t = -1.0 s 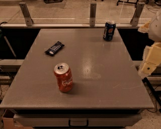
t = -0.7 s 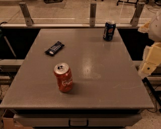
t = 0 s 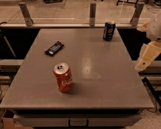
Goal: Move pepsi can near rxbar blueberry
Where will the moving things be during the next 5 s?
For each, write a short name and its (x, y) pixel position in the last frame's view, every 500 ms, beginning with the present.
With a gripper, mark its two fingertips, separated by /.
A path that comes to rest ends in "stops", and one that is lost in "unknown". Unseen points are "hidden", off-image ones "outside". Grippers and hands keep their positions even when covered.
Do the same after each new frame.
blue pepsi can: (109, 31) (109, 31) (109, 31) (109, 31) (109, 31) (108, 31) (105, 30) (101, 31) (97, 32) (81, 36) (68, 38)
robot gripper: (137, 69)/(137, 29) (130, 57)/(135, 24) (120, 47)/(131, 21) (113, 42)/(125, 18) (107, 38)/(120, 18) (103, 36)/(113, 23) (100, 31)/(107, 23) (97, 32)/(103, 24) (93, 33)/(99, 25) (77, 37)/(83, 28) (65, 40)/(70, 30)

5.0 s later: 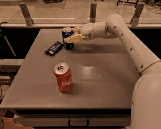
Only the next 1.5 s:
blue pepsi can: (68, 38) (67, 38) (65, 39) (64, 39)
robot gripper: (65, 40)/(70, 30) (66, 42)/(71, 28) (67, 44)/(71, 26) (67, 45)/(71, 24)

